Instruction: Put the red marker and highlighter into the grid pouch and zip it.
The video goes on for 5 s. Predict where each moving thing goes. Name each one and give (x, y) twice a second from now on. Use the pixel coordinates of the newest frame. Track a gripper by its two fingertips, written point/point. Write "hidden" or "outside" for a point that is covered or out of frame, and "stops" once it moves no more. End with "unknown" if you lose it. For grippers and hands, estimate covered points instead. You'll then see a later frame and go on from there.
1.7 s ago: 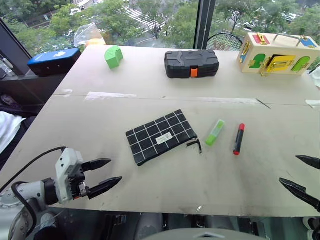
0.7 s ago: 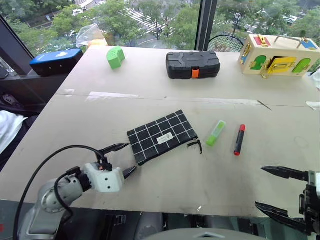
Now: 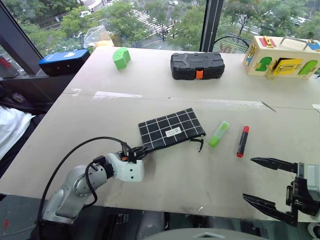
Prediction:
black grid pouch: (172, 130) (174, 125) (177, 120) (175, 118) (174, 116) (173, 116) (175, 117) (179, 118) (184, 118) stops
green highlighter: (219, 134) (219, 134) (220, 134) (217, 134) (214, 134) (213, 134) (213, 134) hidden hidden hidden (213, 134)
red and black marker: (243, 142) (243, 142) (244, 142) hidden (237, 140) stops
left gripper: (148, 147)/(150, 151) (153, 138)/(154, 143) (159, 130)/(159, 134) (156, 127)/(158, 130) (155, 126)/(157, 129) (155, 128)/(157, 130) (157, 127)/(159, 130) (160, 123)/(162, 125) (163, 119)/(165, 122) (167, 122)/(169, 124) (167, 122)/(169, 125)
right gripper: (250, 159)/(242, 195) (249, 159)/(240, 195) (248, 160)/(238, 194) (235, 140)/(219, 160) (217, 123)/(201, 128) (206, 121)/(198, 124) (200, 121)/(197, 123) (190, 125)/(187, 127) (178, 127)/(176, 130) (176, 123)/(171, 126) (193, 119)/(185, 123)

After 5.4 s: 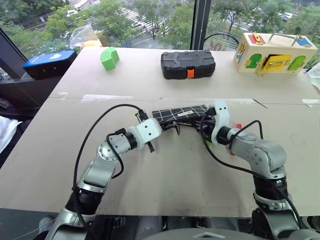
black grid pouch: (182, 116) (183, 118) (180, 114) (178, 110) (179, 110) (183, 114) (187, 119) (184, 115) (185, 113) (188, 115) (190, 116)
green highlighter: (213, 134) (213, 134) (213, 134) (214, 133) (215, 131) (210, 128) (200, 124) (192, 117) (191, 114) hidden hidden
red and black marker: (236, 139) (236, 139) (236, 139) (236, 139) hidden (236, 139) (236, 139) (236, 139) (236, 139) (225, 135) (210, 129)
left gripper: (166, 122)/(169, 125) (167, 124)/(169, 126) (165, 121)/(167, 123) (162, 116)/(164, 119) (162, 116)/(164, 119) (166, 120)/(168, 123) (172, 127)/(174, 130) (167, 122)/(168, 125) (164, 118)/(166, 120) (166, 118)/(168, 121) (169, 120)/(171, 123)
right gripper: (193, 119)/(191, 123) (183, 119)/(179, 127) (202, 115)/(188, 130) (217, 127)/(205, 132) (218, 131)/(210, 134) (210, 130)/(207, 133) (201, 121)/(196, 129) (223, 125)/(209, 136) (238, 140)/(227, 145) (228, 140)/(224, 144) (214, 133)/(211, 138)

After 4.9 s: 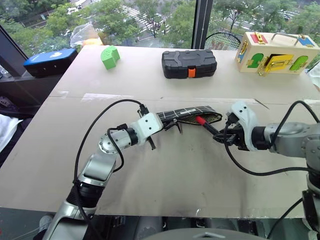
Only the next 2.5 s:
black grid pouch: (190, 116) (191, 117) (192, 118) (196, 119) (197, 119) (198, 116)
red and black marker: (211, 130) (204, 125) (197, 120) hidden hidden hidden
right gripper: (216, 134)/(213, 137) (208, 133)/(201, 141) (200, 132)/(189, 144) (183, 125)/(174, 133) (180, 121)/(176, 124) (214, 119)/(212, 121)

